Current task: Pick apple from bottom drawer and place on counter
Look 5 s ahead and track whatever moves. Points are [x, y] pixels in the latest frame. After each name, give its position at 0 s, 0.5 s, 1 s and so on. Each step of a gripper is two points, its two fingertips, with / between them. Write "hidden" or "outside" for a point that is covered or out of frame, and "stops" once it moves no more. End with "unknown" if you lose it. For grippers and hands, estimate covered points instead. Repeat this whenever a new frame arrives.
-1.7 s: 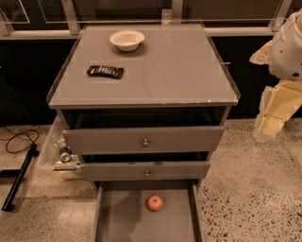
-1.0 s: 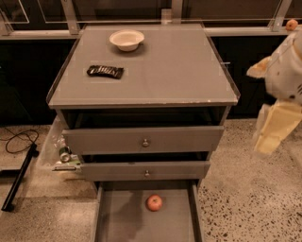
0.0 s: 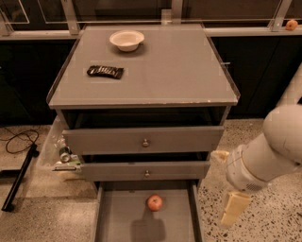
robot gripper: [211, 155]/[223, 227] [206, 164]/[216, 232] [202, 170]/[210, 233] [198, 174]/[204, 231] [193, 179]/[198, 229] [191, 181]/[195, 231] [186, 182]/[189, 232] [179, 182]/[181, 232] [176, 178]/[176, 228] [175, 179]/[176, 227] [175, 178]/[175, 224]

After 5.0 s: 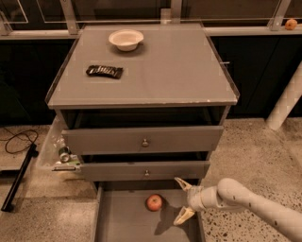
robot gripper: [175, 178]/[175, 224] [174, 178]/[173, 220] [173, 180]/[171, 220] [171, 181]/[169, 221] [166, 185]/[164, 223] [161, 188]/[159, 225] [159, 188]/[156, 225] [157, 188]/[154, 224] [153, 191]/[151, 220] [153, 195]/[151, 216] [153, 195]/[151, 214]

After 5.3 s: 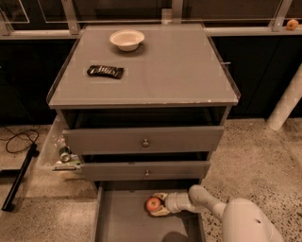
red apple: [153, 205] [159, 206] [168, 207] [180, 206] [185, 203] [186, 199] [183, 197] [187, 189] [201, 177] [214, 153] [217, 124]
robot gripper: [153, 195]/[151, 214] [159, 196]/[156, 215] [168, 197]/[164, 217] [180, 195]/[175, 217] [185, 190]/[180, 215] [185, 186]/[181, 212] [181, 183]/[179, 210] [185, 175]/[182, 203] [200, 163]/[195, 191] [213, 136]/[207, 168] [216, 106]/[209, 140]

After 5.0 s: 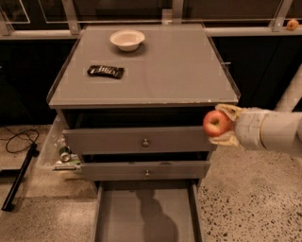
red apple: [217, 124] [205, 111] [199, 95] [190, 73] [180, 51] [171, 50] [165, 53] [165, 60] [166, 66] stops
robot gripper: [216, 106]/[209, 140] [203, 93]/[197, 128] [196, 76]/[192, 112] [187, 53]/[184, 91] [179, 32]/[174, 69] [172, 33]/[164, 64] [167, 39]/[158, 65] [167, 48]/[157, 71] [168, 55]/[158, 75] stops

